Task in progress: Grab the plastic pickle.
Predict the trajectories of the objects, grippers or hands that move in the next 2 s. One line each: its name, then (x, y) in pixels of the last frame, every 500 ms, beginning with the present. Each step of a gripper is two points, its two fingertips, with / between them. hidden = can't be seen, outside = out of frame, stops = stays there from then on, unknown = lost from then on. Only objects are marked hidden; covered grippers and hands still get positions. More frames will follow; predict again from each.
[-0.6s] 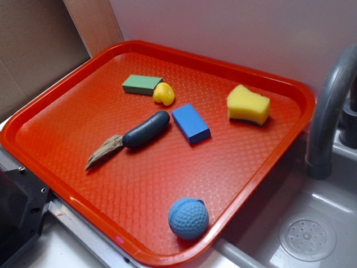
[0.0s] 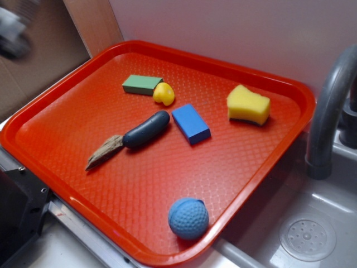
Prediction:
dark green plastic pickle: (146, 130) (146, 130) (147, 128) (143, 123) (129, 125)
robot's right gripper: outside/(25, 46) (119, 120)/(145, 147) (145, 122)/(168, 142) (155, 117)/(173, 131) (121, 101)/(133, 112)

